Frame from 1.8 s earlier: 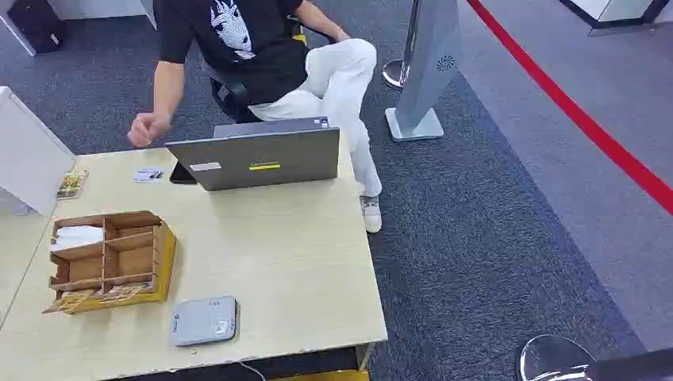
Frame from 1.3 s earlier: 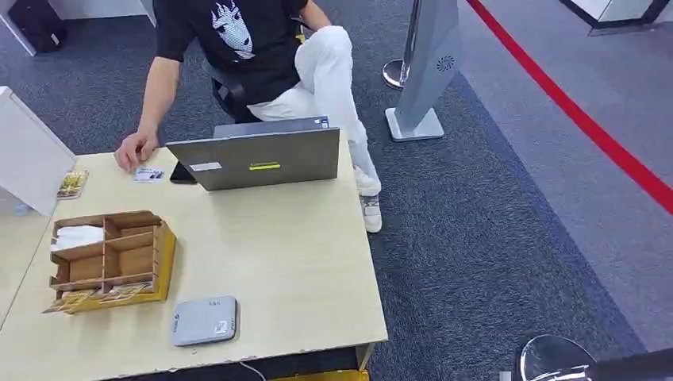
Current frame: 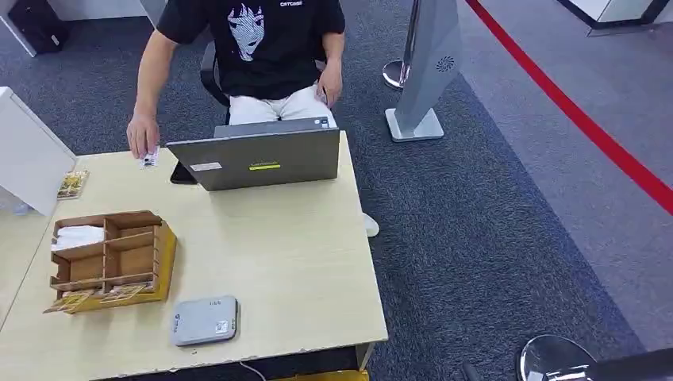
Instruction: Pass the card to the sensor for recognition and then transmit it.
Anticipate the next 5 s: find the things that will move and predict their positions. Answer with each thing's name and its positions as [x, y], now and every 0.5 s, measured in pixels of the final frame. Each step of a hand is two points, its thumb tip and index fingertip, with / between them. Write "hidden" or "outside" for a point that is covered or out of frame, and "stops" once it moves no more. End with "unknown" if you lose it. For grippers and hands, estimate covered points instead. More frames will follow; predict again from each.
white ID card: [149, 156] [125, 129] [105, 114] [100, 133] [93, 121] [49, 107] [63, 141] [118, 225] [168, 285] [194, 299] [186, 274]
human hand on the left: [155, 147]/[144, 157] [129, 114]/[120, 121] [108, 92]/[99, 98] [106, 109]/[95, 115] [106, 101]/[97, 101] [74, 106]/[62, 95] [154, 82]/[137, 81] [216, 70]/[201, 80] [217, 71]/[202, 76] [217, 69]/[203, 75] [204, 86]/[194, 93]
human hand on the right: [319, 92]/[328, 106] [313, 96]/[322, 110] [311, 99]/[318, 112] [317, 97]/[322, 111] [316, 97]/[321, 111] [316, 97]/[321, 111] [321, 75]/[331, 87] [326, 69]/[338, 80] [325, 71]/[338, 80] [323, 71]/[334, 79] [323, 83]/[332, 91]
left robot hand: outside outside [50, 281]/[0, 266] [92, 215]/[10, 190] [91, 163]/[46, 92] [25, 112]/[29, 103] [42, 149]/[46, 140] [106, 233]/[109, 224] [159, 290]/[159, 280] [184, 305]/[184, 293] [178, 279]/[178, 269]
right robot hand: outside outside outside [462, 361]/[498, 379] [451, 353]/[492, 379] [443, 346]/[484, 379] [445, 349]/[486, 379] [450, 353]/[491, 379] stops

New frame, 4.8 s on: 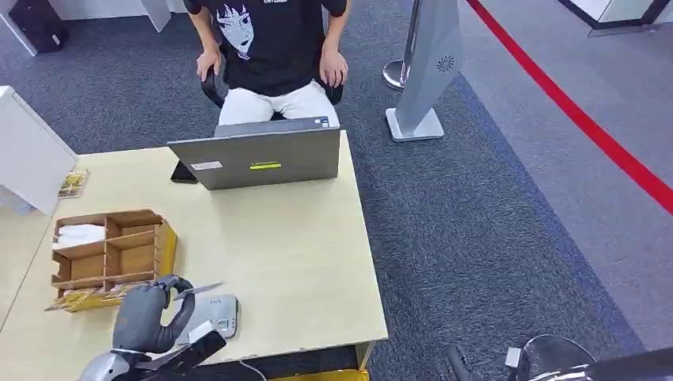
white ID card: [198, 290] [170, 248] [141, 206] [121, 163] [135, 135] [150, 168] stops
human hand on the left: [217, 73]/[203, 80] [185, 106]/[182, 112] [153, 140]/[160, 145] [127, 158]/[142, 163] [136, 127]/[141, 136] [183, 137]/[170, 145] [244, 121]/[237, 126] [242, 120]/[235, 126] [239, 119]/[232, 126] [238, 119]/[231, 126] [253, 121]/[247, 127]
human hand on the right: [323, 78]/[331, 85] [324, 90]/[334, 100] [326, 103]/[336, 115] [326, 112]/[337, 126] [317, 108]/[328, 123] [305, 107]/[314, 117] [290, 106]/[294, 118] [285, 103]/[289, 117] [281, 100]/[284, 116] stops
left robot hand: [189, 296]/[189, 285] [160, 255]/[161, 244] [131, 214]/[132, 203] [113, 185]/[108, 166] [132, 219]/[107, 162] [136, 295]/[131, 224] [123, 333]/[125, 262] [121, 331]/[118, 263] [119, 328]/[111, 263] [131, 318]/[122, 254] [142, 310]/[133, 248]

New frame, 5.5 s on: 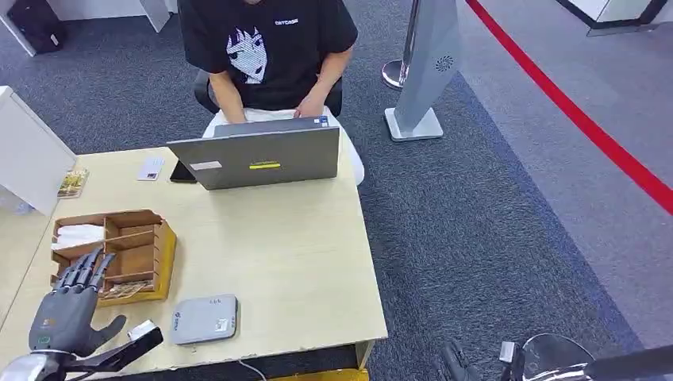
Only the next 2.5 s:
yellow patterned card packet: [124, 292] [124, 293] [123, 291] [111, 260] [77, 191] [55, 175]
human hand on the left: [247, 123]/[241, 130] [248, 123]/[242, 130] [249, 123]/[243, 130] [244, 112]/[241, 120] [197, 81]/[206, 89] [70, 145]/[59, 147]
left robot hand: [124, 318]/[114, 254] [112, 307]/[108, 270] [105, 296]/[109, 285] [93, 263]/[101, 252] [51, 195]/[60, 187] [29, 184]/[34, 172]

